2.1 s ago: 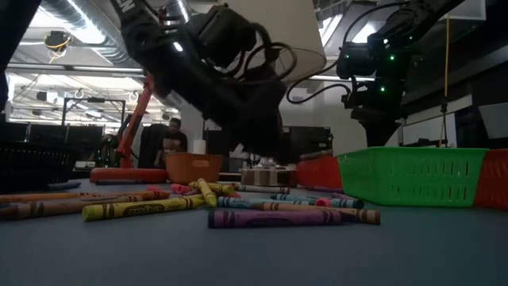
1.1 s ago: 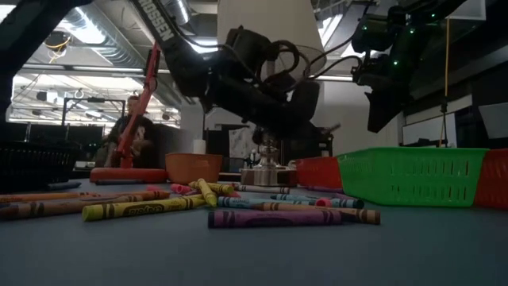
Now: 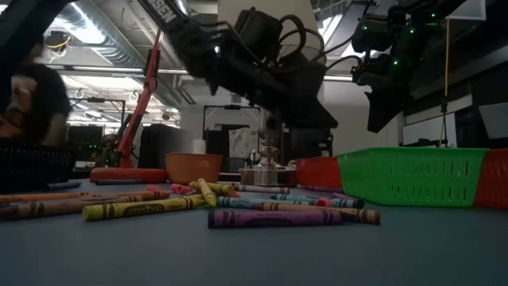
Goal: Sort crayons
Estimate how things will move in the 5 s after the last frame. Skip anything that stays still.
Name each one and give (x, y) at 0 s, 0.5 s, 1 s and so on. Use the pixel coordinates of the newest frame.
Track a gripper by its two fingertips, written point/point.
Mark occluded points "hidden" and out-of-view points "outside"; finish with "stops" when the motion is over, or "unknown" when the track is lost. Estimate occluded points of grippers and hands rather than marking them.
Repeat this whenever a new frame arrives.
robot's left gripper: (332, 125)/(336, 123) (302, 154)/(305, 154) (305, 173)/(309, 174) (304, 175)/(308, 175) (307, 184)/(311, 184) (296, 187)/(301, 187) (320, 156)/(324, 155) (319, 170)/(322, 171) (321, 169)/(325, 172) (318, 177)/(322, 180) (317, 180)/(318, 180)

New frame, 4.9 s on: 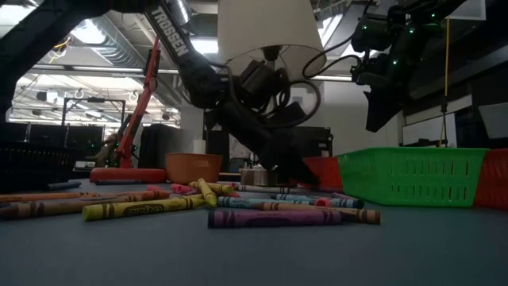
purple crayon: (326, 189) (326, 189) (326, 189) (326, 189) (328, 189) (329, 190) (331, 167) (333, 144) (368, 98) (381, 102) hidden
robot's left gripper: (317, 180)/(318, 181) (314, 184)/(314, 185) (310, 189)/(309, 190) (314, 187)/(313, 187) (314, 189)/(314, 190) (312, 191)/(312, 191) (308, 172)/(308, 172) (309, 140)/(309, 140) (349, 93)/(349, 93) (358, 103)/(359, 103) (338, 83)/(341, 80)
robot's right gripper: (368, 131)/(373, 132) (368, 131)/(373, 132) (368, 131)/(373, 132) (368, 131)/(373, 132) (368, 131)/(373, 132) (368, 131)/(373, 132) (378, 135)/(382, 136) (386, 137)/(390, 138) stops

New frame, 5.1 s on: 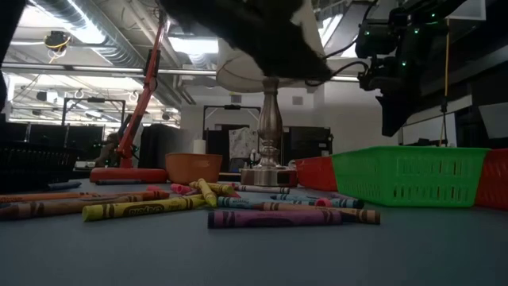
blue crayon: (120, 182) (120, 182) (120, 182) (120, 182) (127, 179) (137, 175) (148, 144) (101, 115) hidden hidden hidden
robot's left gripper: (324, 76)/(327, 73) (203, 90)/(208, 86) (121, 152)/(126, 153) (103, 182)/(109, 184) (101, 189)/(104, 189) (121, 178)/(121, 178) (139, 145)/(140, 145) (74, 104)/(74, 104) outside outside (59, 97)/(63, 94)

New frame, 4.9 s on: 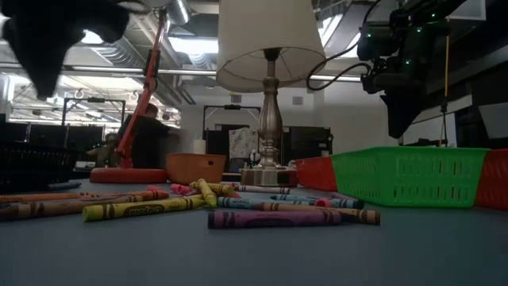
orange crayon: (41, 197) (41, 197) (41, 197) (41, 197) (43, 195) (74, 179) (166, 130) (289, 64) (310, 26) (312, 22) (316, 23)
robot's left gripper: (45, 98)/(49, 96) (94, 118)/(97, 113) (79, 173)/(81, 172) (71, 203)/(72, 206) (72, 207)/(72, 207) (110, 176)/(110, 176) (209, 130)/(209, 130) (310, 35)/(310, 35) (320, 2)/(320, 2) outside outside
robot's right gripper: (391, 138)/(395, 139) (391, 138)/(395, 139) (391, 138)/(395, 139) (391, 138)/(395, 139) (391, 135)/(394, 137) (386, 103)/(386, 108) (366, 61)/(362, 70) (329, 35)/(326, 46) (316, 27)/(310, 39) (306, 12)/(302, 25) (305, 19)/(304, 20)

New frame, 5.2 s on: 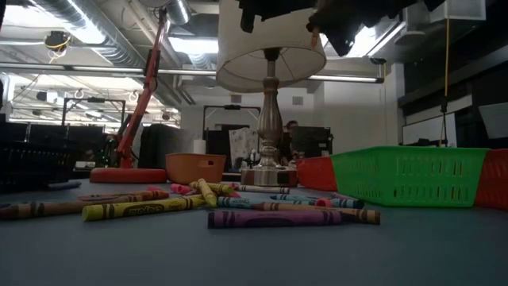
orange crayon: (317, 23) (375, 73) (400, 112) (396, 125) hidden hidden hidden hidden hidden hidden hidden
olive green crayon: (217, 184) (217, 184) (217, 184) (217, 184) (217, 184) (217, 184) (217, 184) (217, 184) (217, 184) (219, 178) (236, 164)
robot's left gripper: (318, 0)/outside (307, 36)/(313, 28) (273, 99)/(278, 93) (196, 149)/(198, 147) (191, 152)/(195, 151) (205, 154)/(210, 153) (205, 178)/(209, 179) (201, 187)/(205, 188) (201, 189)/(202, 189) (200, 183)/(200, 183) (216, 171)/(216, 171)
robot's right gripper: (311, 25)/(310, 29) (369, 76)/(368, 78) (396, 123)/(396, 122) (391, 134)/(391, 134) (395, 141)/(396, 141) (396, 142)/(398, 141) (395, 143)/(399, 140) (395, 143)/(399, 140) (396, 144)/(399, 142) (384, 137)/(386, 141) (361, 108)/(360, 119)

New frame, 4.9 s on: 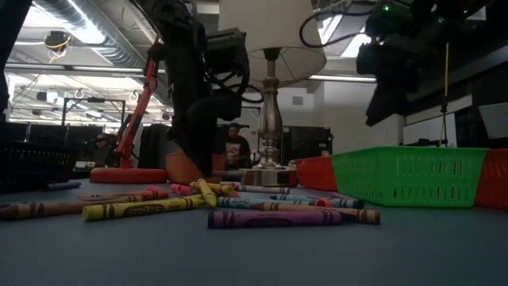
olive green crayon: (222, 173) (293, 125) (320, 70) (321, 62) (321, 60) (336, 79) (355, 103) (374, 126) hidden hidden hidden
robot's left gripper: (209, 175)/(209, 175) (282, 131)/(282, 130) (314, 81)/(315, 81) (318, 72)/(319, 72) (319, 72)/(319, 71) (318, 73)/(319, 72) (310, 87)/(316, 82) (305, 96)/(311, 91) (293, 115)/(298, 112) (295, 118)/(297, 116) (288, 173)/(288, 173)
robot's right gripper: (366, 116)/(366, 125) (348, 94)/(348, 106) (327, 66)/(328, 79) (318, 52)/(319, 65) (317, 56)/(318, 63) (317, 59)/(318, 61) (336, 98)/(337, 99) (369, 123)/(371, 123) (369, 126)/(373, 125) (365, 128)/(371, 127) (357, 126)/(362, 130)

